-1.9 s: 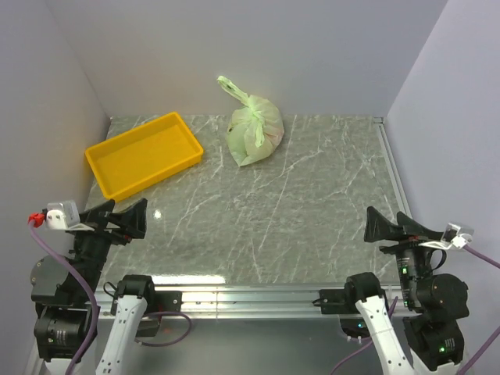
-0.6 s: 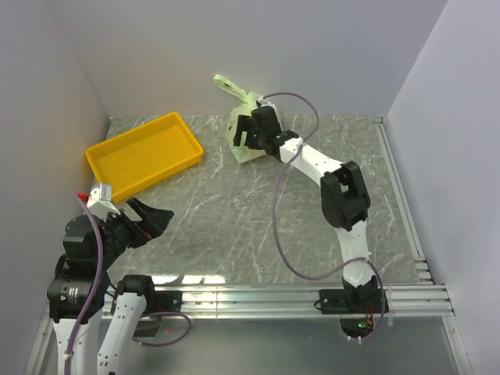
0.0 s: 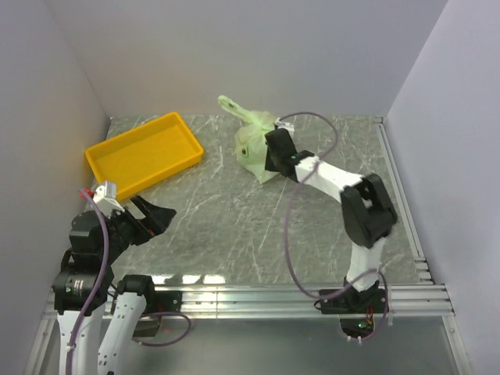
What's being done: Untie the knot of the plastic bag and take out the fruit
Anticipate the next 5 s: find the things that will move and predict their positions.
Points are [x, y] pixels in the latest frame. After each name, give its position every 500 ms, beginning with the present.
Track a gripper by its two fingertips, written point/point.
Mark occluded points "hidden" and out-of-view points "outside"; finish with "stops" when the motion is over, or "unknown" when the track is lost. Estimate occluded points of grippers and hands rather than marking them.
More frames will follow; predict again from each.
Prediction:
light green plastic bag: [259, 145] [262, 193] [264, 212] [264, 214] [265, 215] [266, 215] [272, 217] [278, 218] [275, 215] [267, 206] [263, 209]
robot's left gripper: [153, 220]/[174, 210] [172, 225]/[191, 215] [206, 225]/[226, 220] [234, 205]/[255, 204] [256, 219]/[256, 219] [249, 226]/[249, 226] [220, 222]/[223, 221] [261, 208]/[277, 225] [268, 220]/[268, 220] [210, 195]/[210, 195] [210, 189]/[232, 193]
robot's right gripper: [269, 164]/[269, 164] [261, 233]/[263, 233] [238, 192]/[257, 186] [263, 186]/[280, 183] [270, 203]/[270, 203] [291, 200]/[291, 200] [320, 206]/[320, 206] [308, 207]/[308, 207] [306, 209]/[306, 209] [321, 207]/[321, 207] [281, 194]/[300, 190]

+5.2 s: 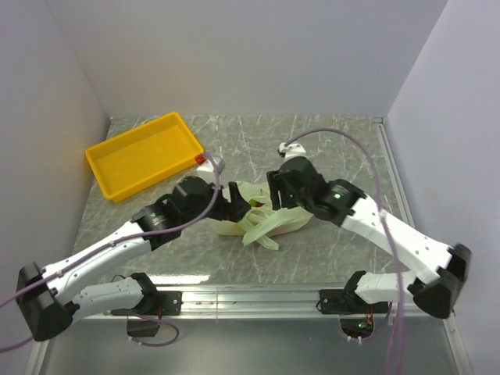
light green plastic bag: [262, 211] [262, 211] [262, 208] [257, 201] [254, 197] [239, 193] [228, 192] [229, 193] [235, 194] [242, 195] [242, 197]
red apple: hidden hidden [275, 223] [270, 221] [265, 220] hidden hidden hidden hidden hidden hidden
yellow banana: hidden hidden hidden [260, 186] [261, 187] [247, 184] [235, 182] [235, 182] [235, 182] hidden hidden
robot's left gripper: [227, 201]/[249, 205] [228, 213]/[253, 211] [220, 200]/[244, 198] [198, 189]/[220, 183] [183, 159]/[205, 155] [152, 176]/[175, 167] [159, 147]/[184, 142] [211, 178]/[232, 189] [233, 210]/[250, 224] [234, 249]/[251, 260] [238, 209]/[258, 219]
robot's right gripper: [272, 196]/[291, 191] [274, 201]/[292, 196] [268, 201]/[286, 196] [301, 195]/[320, 197] [320, 185]/[338, 191] [326, 207]/[344, 214] [293, 180]/[311, 178] [251, 159]/[267, 156] [247, 174]/[247, 174] [288, 166]/[288, 166] [269, 158]/[288, 158]

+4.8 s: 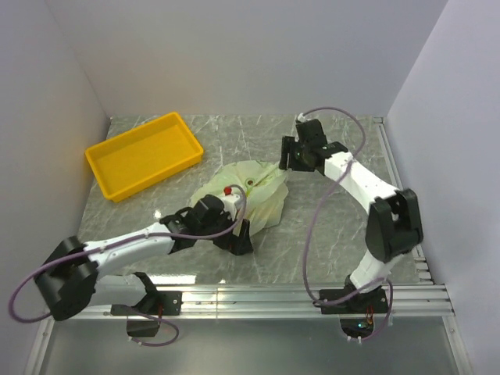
light green plastic bag: [242, 195] [241, 198] [241, 203] [235, 202] stops
red apple: hidden hidden [242, 214] [238, 211] [238, 213] [239, 215] [238, 215] [235, 204] [219, 154] [166, 142] [159, 134]
robot's left gripper: [234, 239]/[253, 249] [230, 198]/[253, 205] [200, 207]/[225, 203] [187, 206]/[210, 198] [210, 198]/[230, 202] [232, 199]/[251, 206] [226, 209]/[248, 217] [232, 211]/[246, 217] [228, 172]/[244, 175] [154, 142]/[168, 134] [155, 141]/[171, 128]
robot's right gripper: [279, 166]/[295, 167] [261, 175]/[280, 178] [286, 223]/[286, 223] [282, 228]/[284, 229] [271, 199]/[289, 198] [274, 205]/[291, 204] [275, 212]/[292, 212] [275, 212]/[295, 213] [276, 208]/[299, 210] [281, 207]/[304, 209] [292, 212]/[314, 213]

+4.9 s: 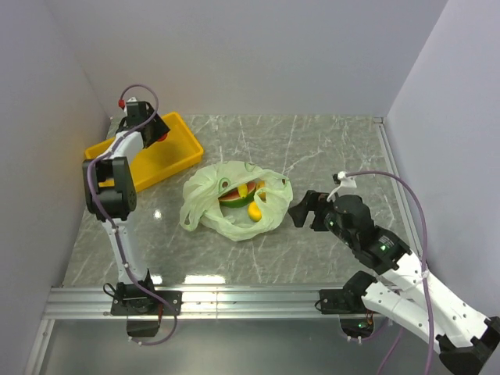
red apple: [159, 134] hidden [173, 130] [173, 130] [173, 130] [173, 130] [173, 130] [173, 130] [173, 130] hidden [173, 130]
yellow-green mango: [256, 211] [256, 211] [256, 211] [257, 211] [257, 212] [258, 212] [258, 213] [259, 195] [188, 147] [173, 140] [181, 147]
robot's left gripper: [155, 140]/[167, 131] [155, 143]/[174, 131] [229, 175]/[245, 179] [239, 192]/[257, 198] [245, 201]/[262, 208] [248, 203]/[268, 210] [251, 208]/[270, 213] [248, 187]/[269, 192] [175, 140]/[194, 133] [163, 142]/[181, 131] [165, 143]/[185, 132]
robot's right gripper: [290, 209]/[312, 211] [292, 214]/[315, 215] [282, 210]/[306, 211] [271, 202]/[289, 206] [285, 212]/[285, 212] [289, 216]/[289, 216] stops

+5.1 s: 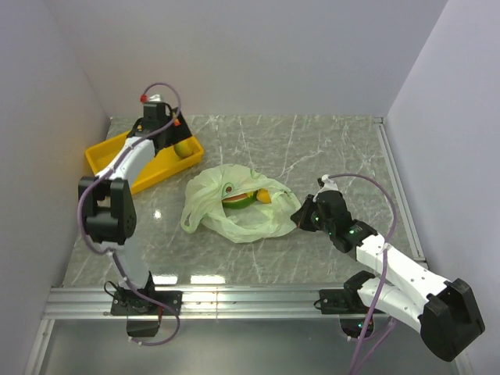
watermelon slice: [238, 199] [238, 199] hidden hidden [238, 199] [244, 208] [245, 209] [242, 209] [240, 206] stops
robot's left gripper: [169, 143]/[190, 134] [233, 176]/[250, 187] [240, 200]/[253, 210] [232, 190]/[247, 202] [239, 195]/[251, 203] [242, 205]/[242, 205] [236, 196]/[250, 207] [232, 197]/[255, 198] [242, 195]/[247, 195] [250, 202]/[257, 204] [246, 213]/[251, 216]

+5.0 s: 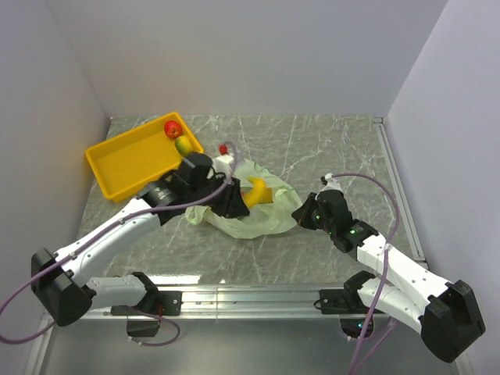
yellow banana: [252, 193] [188, 134] [163, 146] [162, 153] stops
small orange-yellow fruit: [266, 195] [266, 195] [266, 196] [266, 196] [267, 196] [267, 196] hidden hidden hidden hidden [151, 160]
robot's left gripper: [243, 209]/[248, 212] [187, 149]/[193, 147] [160, 153]/[173, 148] [160, 150]/[181, 143] [246, 191]/[262, 197] [252, 195]/[273, 199] [260, 193]/[276, 195] [257, 194]/[274, 198] [232, 187]/[249, 191] [153, 161]/[169, 153] [148, 158]/[170, 146]

